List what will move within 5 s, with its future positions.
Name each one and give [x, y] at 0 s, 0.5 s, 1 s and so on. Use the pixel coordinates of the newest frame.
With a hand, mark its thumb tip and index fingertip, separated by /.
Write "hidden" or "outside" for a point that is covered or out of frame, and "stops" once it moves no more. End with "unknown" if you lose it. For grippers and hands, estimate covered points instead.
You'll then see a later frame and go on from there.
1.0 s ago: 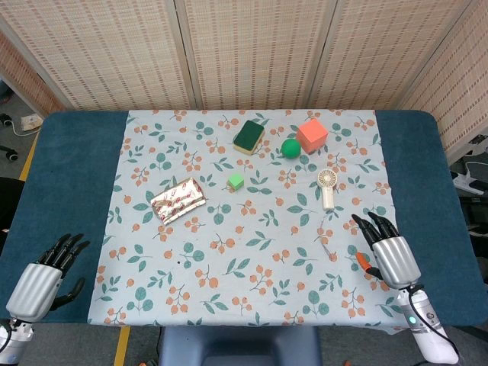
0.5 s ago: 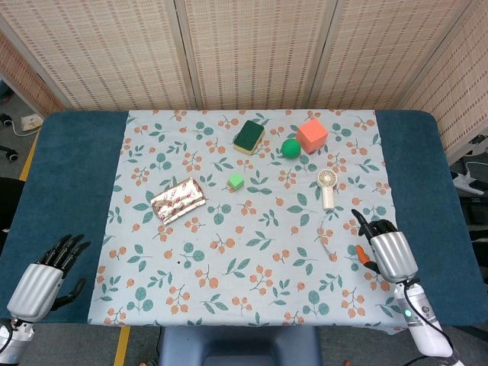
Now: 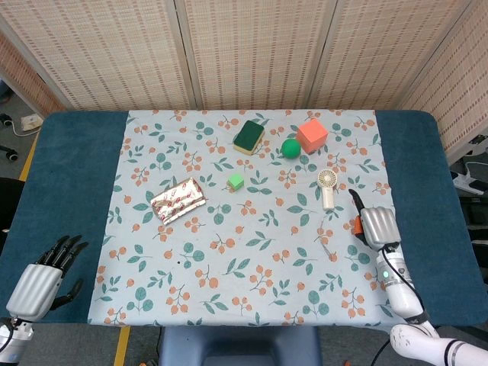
right robot hand: [358, 217]/[349, 190] [349, 213]/[342, 190] [342, 211]/[335, 189] [338, 210]/[332, 189] [338, 210]/[332, 189] [337, 210]/[330, 190] [334, 210]/[328, 189] [333, 210]/[327, 189] [332, 210]/[326, 188] [334, 210]/[328, 188] [338, 213]/[329, 195]

